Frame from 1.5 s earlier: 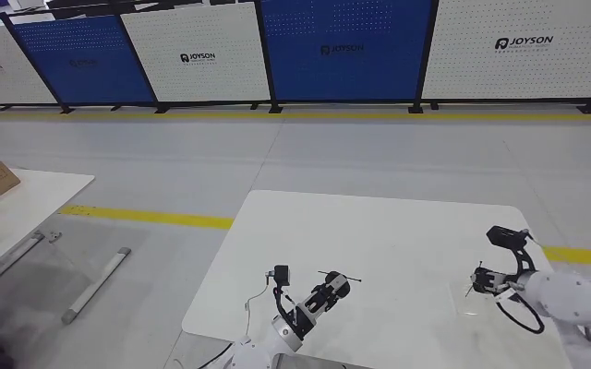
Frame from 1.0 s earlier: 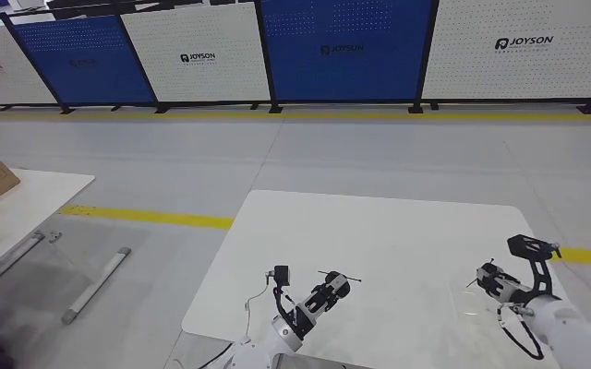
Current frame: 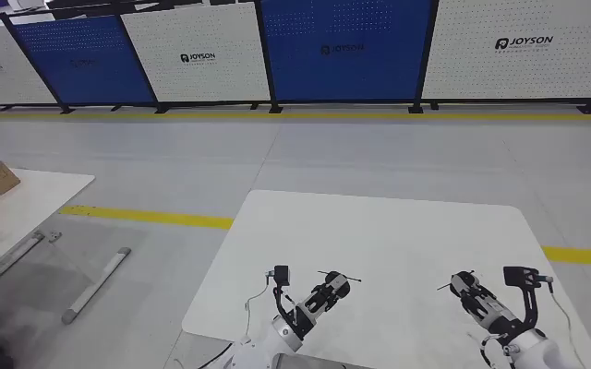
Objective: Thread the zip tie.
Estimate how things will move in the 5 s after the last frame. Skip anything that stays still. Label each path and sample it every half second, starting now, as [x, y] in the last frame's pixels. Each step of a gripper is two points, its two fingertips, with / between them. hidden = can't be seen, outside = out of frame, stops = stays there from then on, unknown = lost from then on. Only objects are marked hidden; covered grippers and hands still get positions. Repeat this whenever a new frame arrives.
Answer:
black zip tie: [340, 276] [342, 274] [344, 272] [381, 282] [372, 268] stops
black zip tie: [456, 280] [451, 277] [446, 273] [446, 273] [439, 273] [432, 273] [423, 273] [420, 273] [417, 270] stops
robot's left gripper: [346, 274]/[346, 274] [346, 274]/[346, 274] [351, 271]/[352, 270] [389, 283]/[389, 283] [380, 268]/[380, 268] stops
robot's right gripper: [452, 276]/[452, 276] [445, 267]/[446, 267] [442, 268]/[443, 268] [442, 268]/[443, 268] [434, 268]/[434, 268] [427, 268]/[427, 268] [419, 267]/[419, 267] [416, 267]/[416, 267] stops

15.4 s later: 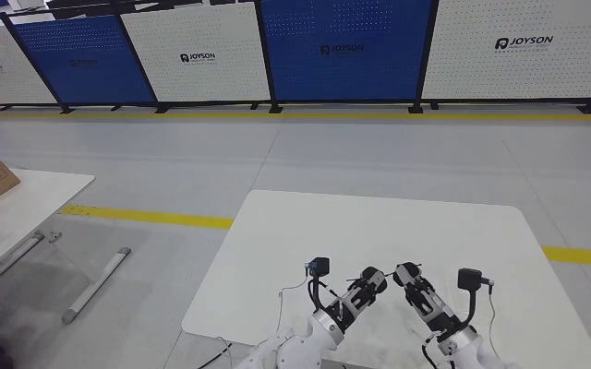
robot's left gripper: [384, 271]/[385, 271] [385, 271]/[385, 271] [372, 270]/[387, 266] [378, 266]/[380, 265] [379, 265]/[380, 265] [372, 271]/[388, 266] [374, 272]/[388, 269] [372, 265]/[380, 263] [375, 264]/[377, 263] [378, 267]/[380, 267] [379, 267]/[379, 267]

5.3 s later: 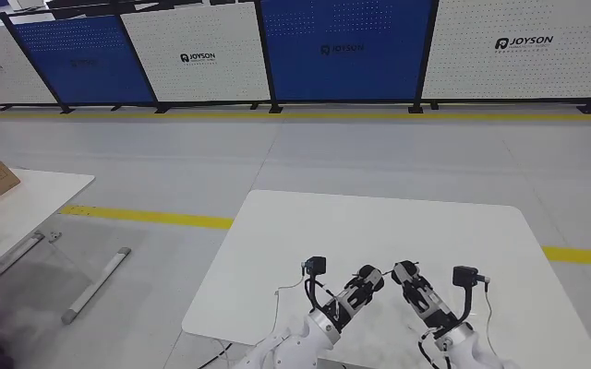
black zip tie: [372, 274] [363, 266] [357, 256] [361, 256] [368, 263] [371, 266] [372, 268] [374, 271] stops
black zip tie: [397, 269] [390, 261] [381, 251] [384, 251] [393, 259] [397, 262] [399, 265] [400, 267] [406, 269] [412, 271] [408, 269]
robot's left gripper: [381, 269]/[382, 269] [371, 257]/[371, 257] [365, 250]/[365, 250] [366, 248]/[366, 248] [379, 257]/[379, 257] [382, 261]/[382, 261] [384, 264]/[384, 264] stops
robot's right gripper: [395, 263]/[395, 263] [394, 268]/[411, 269] [398, 272]/[424, 274] [385, 286]/[420, 276] [376, 286]/[419, 266] [386, 279]/[426, 264] [386, 269]/[399, 263] [381, 272]/[395, 264] [387, 268]/[390, 266] [387, 269]/[387, 269] [381, 272]/[392, 266]

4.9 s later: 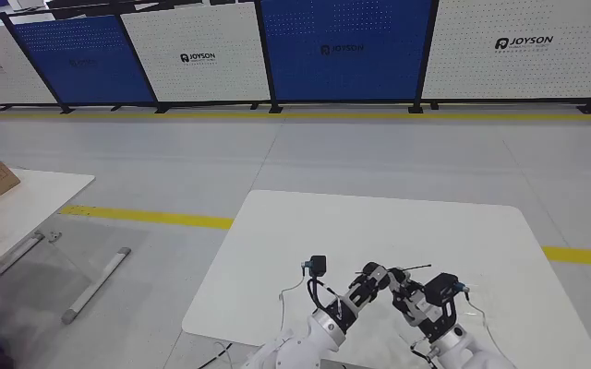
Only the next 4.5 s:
black zip tie: [375, 272] [376, 273] [376, 274] [377, 274] [377, 275] [378, 276] [369, 268] [354, 254] [331, 246] [328, 243]
black zip tie: [408, 268] [406, 269] [403, 270] [400, 271] [395, 272] [392, 274] [379, 267] [359, 254] [336, 245] [332, 243]
robot's left gripper: [386, 265]/[386, 265] [385, 266]/[385, 266] [386, 268]/[386, 268] [390, 267]/[390, 267] [390, 267]/[390, 267] [391, 269]/[391, 269] [391, 270]/[391, 270] [362, 246]/[362, 245] [338, 237]/[338, 237] [334, 234]/[334, 233]
robot's right gripper: [385, 270]/[387, 269] [384, 272]/[396, 265] [389, 269]/[392, 268] [387, 269]/[387, 269] [385, 268]/[385, 268] [385, 269]/[385, 269] [383, 268]/[383, 267] [405, 279]/[440, 262] [445, 285]/[481, 270] [482, 279]/[514, 273]

